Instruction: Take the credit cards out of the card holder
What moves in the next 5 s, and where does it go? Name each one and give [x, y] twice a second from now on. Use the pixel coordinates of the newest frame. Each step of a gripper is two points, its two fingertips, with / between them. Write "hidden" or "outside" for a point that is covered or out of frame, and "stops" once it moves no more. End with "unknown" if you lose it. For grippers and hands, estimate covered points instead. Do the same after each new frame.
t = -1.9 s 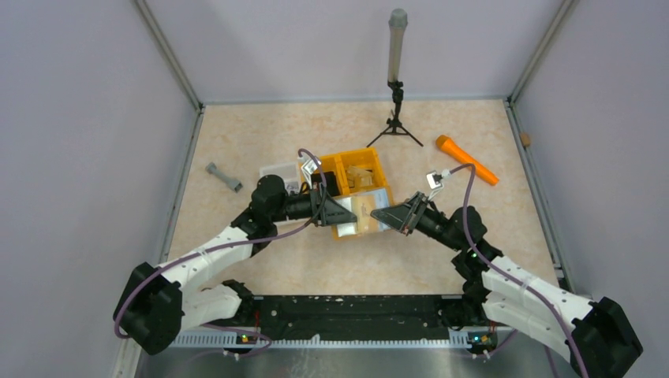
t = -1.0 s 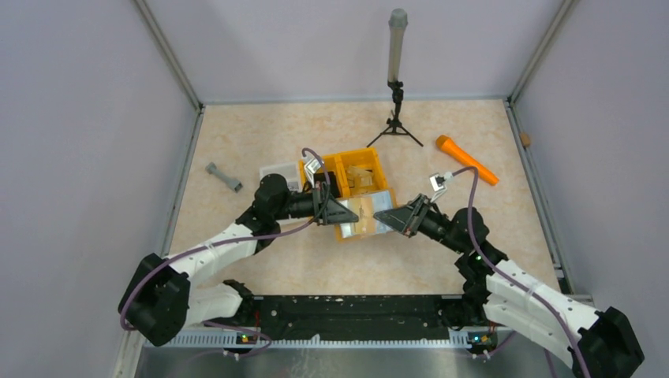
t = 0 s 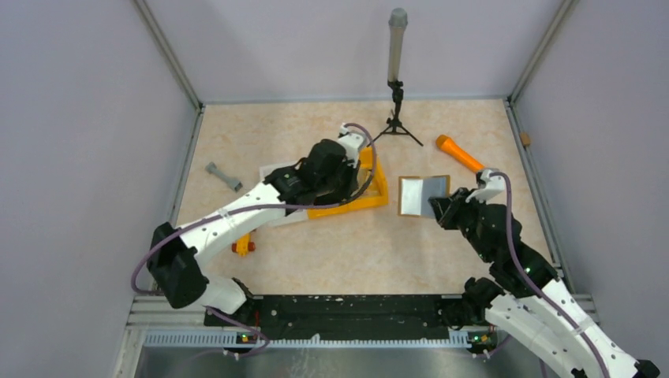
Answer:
tan card holder with clear sleeves: [423, 196] [474, 186] [508, 187] [469, 188] [414, 200] [381, 204] [375, 201] [372, 199] [374, 203] stops
robot's left gripper: [356, 186]/[356, 186] [360, 171]/[360, 171] [362, 173]/[362, 173] [353, 167]/[361, 183] [320, 189]/[345, 199] [346, 201]/[360, 210] [358, 209]/[358, 209] [354, 207]/[354, 207] [357, 211]/[357, 211] [359, 212]/[359, 212] [361, 215]/[361, 215]
robot's right gripper: [432, 198]/[434, 198] [482, 192]/[484, 192] [515, 196]/[517, 197] [495, 194]/[497, 194] [422, 201]/[423, 201] [389, 205]/[390, 204] [385, 204]/[388, 202] [390, 206]/[394, 204] [392, 206]/[396, 204] [394, 206]/[397, 204] [385, 210]/[386, 209]

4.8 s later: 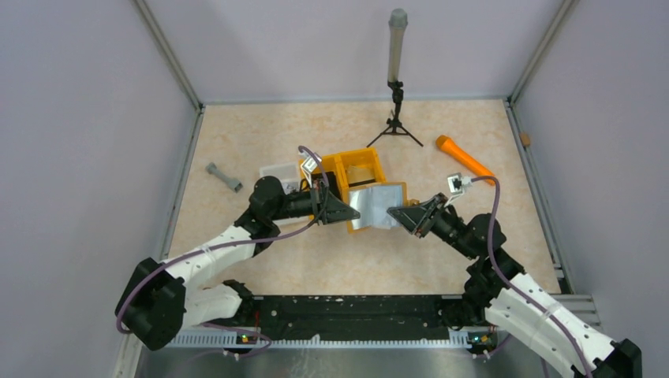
robot's left gripper: [360, 214]/[360, 214] [364, 215]/[365, 216] [368, 214]/[383, 222] [368, 219]/[369, 220] [368, 219]/[369, 219] [371, 217]/[372, 218] [370, 219]/[371, 219] [368, 218]/[369, 218] [345, 210]/[357, 213] [367, 211]/[375, 214] [374, 211]/[381, 213]
robot's right gripper: [389, 208]/[391, 207] [384, 211]/[385, 210] [383, 209]/[384, 209] [386, 209]/[390, 207] [385, 208]/[393, 205] [393, 205]/[393, 205] [392, 207]/[393, 207] [390, 206]/[390, 206] [401, 199]/[401, 199] [402, 199]/[403, 199] [397, 201]/[398, 201]

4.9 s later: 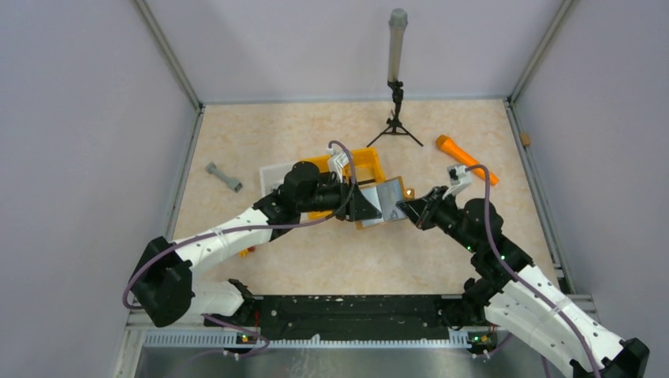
tan card holder with clear sleeves: [380, 203] [373, 207] [368, 206] [365, 203] [363, 203] [364, 202] [371, 200] [388, 193] [399, 185] [409, 180] [409, 181]
silver credit card: [391, 199] [384, 204] [380, 203] [376, 201] [374, 200] [372, 202] [367, 202] [354, 203] hidden hidden hidden
robot's left gripper: [374, 212]/[381, 214] [372, 207]/[378, 207] [371, 208]/[373, 209] [369, 207]/[369, 207] [369, 208]/[369, 208] [367, 209]/[367, 209] [363, 209]/[363, 209] [348, 205]/[348, 205] [292, 178]/[292, 178] [279, 181]/[279, 181] [276, 185]/[276, 185]
robot's right gripper: [399, 202]/[399, 202] [392, 206]/[392, 206] [388, 204]/[388, 204] [384, 202]/[384, 202] [382, 202]/[383, 201] [384, 204]/[384, 204] [388, 203]/[388, 203] [407, 197]/[408, 197] [426, 191]/[426, 191] [426, 184]/[427, 184] [428, 186]/[428, 186]

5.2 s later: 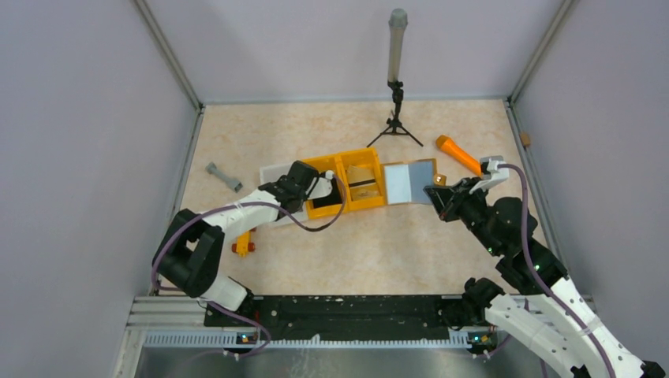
tan card holder with clear sleeves: [410, 182] [407, 183] [389, 188] [367, 196] [360, 200] [356, 203] [355, 204] [355, 205] stops
robot's left gripper: [277, 187]/[278, 190] [277, 164]/[295, 187] [278, 159]/[308, 165] [332, 203]/[339, 210] [339, 201]/[343, 211] [350, 207]/[350, 207] [349, 206]/[353, 212] [355, 201]/[366, 206] [359, 202]/[359, 202] stops
robot's right gripper: [427, 186]/[428, 186] [425, 186]/[426, 186] [408, 190]/[408, 190] [388, 197]/[389, 197] [378, 200]/[378, 200] [374, 204]/[375, 203] stops

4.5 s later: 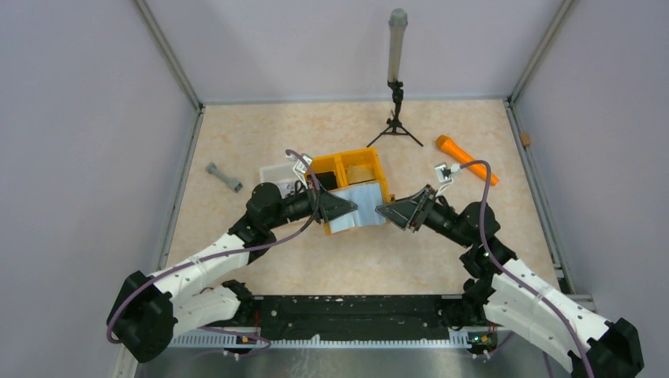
robot's left gripper: [356, 205]/[356, 205] [356, 205]/[358, 207] [361, 206]/[363, 207] [366, 205]/[367, 205] [367, 206]/[369, 206] [365, 207]/[369, 207] [361, 209]/[370, 210] [355, 212]/[358, 212] stops
robot's right gripper: [376, 207]/[380, 204] [376, 206]/[376, 206] [372, 207]/[372, 207] [370, 205]/[370, 205] [374, 202]/[374, 202] [375, 202]/[375, 202] [364, 204]/[365, 204] [375, 202]/[375, 202] [381, 206]/[390, 205] [388, 198]/[406, 197] [367, 205]/[385, 198]

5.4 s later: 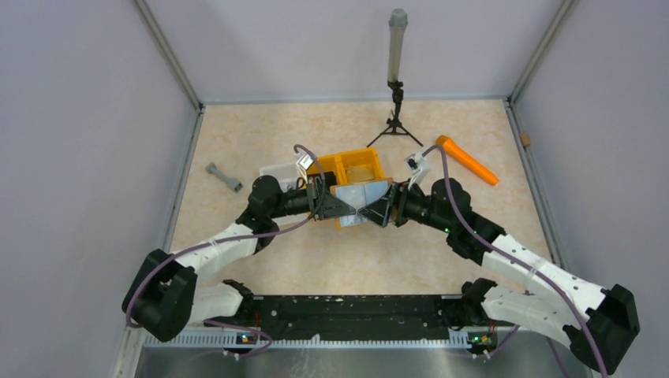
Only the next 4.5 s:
tan card holder with clear sleeves: [363, 204] [364, 202] [364, 201] [367, 201] [368, 202] [367, 202] [366, 202] [365, 200] [364, 194] [364, 188]
robot's left gripper: [355, 209]/[355, 209] [356, 206]/[356, 206] [355, 206]/[355, 205] [355, 205]/[354, 205] [351, 206]/[351, 207] [349, 207]/[349, 207] [347, 207]/[347, 207] [347, 204]/[347, 204] [351, 182]/[351, 182] [346, 191]/[346, 191]
robot's right gripper: [359, 210]/[372, 206] [359, 211]/[369, 207] [364, 209]/[365, 209] [368, 208]/[370, 208] [369, 209]/[370, 209] [368, 210]/[369, 209] [366, 210]/[367, 209] [363, 208]/[363, 208] [366, 188]/[367, 187] [366, 196]/[380, 193]

